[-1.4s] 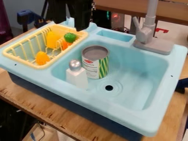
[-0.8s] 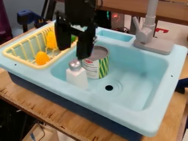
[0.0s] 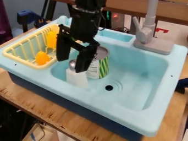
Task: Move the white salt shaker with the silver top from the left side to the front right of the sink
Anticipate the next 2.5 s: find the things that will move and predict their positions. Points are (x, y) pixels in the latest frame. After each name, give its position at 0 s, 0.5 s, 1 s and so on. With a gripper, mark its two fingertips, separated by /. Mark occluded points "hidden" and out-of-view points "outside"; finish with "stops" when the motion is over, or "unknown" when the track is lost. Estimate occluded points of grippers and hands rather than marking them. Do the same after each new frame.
white salt shaker with silver top: (77, 76) (83, 77) (112, 75) (127, 88) (133, 92) (134, 93)
black robot gripper: (62, 60)/(80, 72) (77, 65)/(89, 71) (104, 62)/(118, 68) (119, 78)/(134, 82) (127, 80)/(143, 84) (122, 67)/(147, 74)

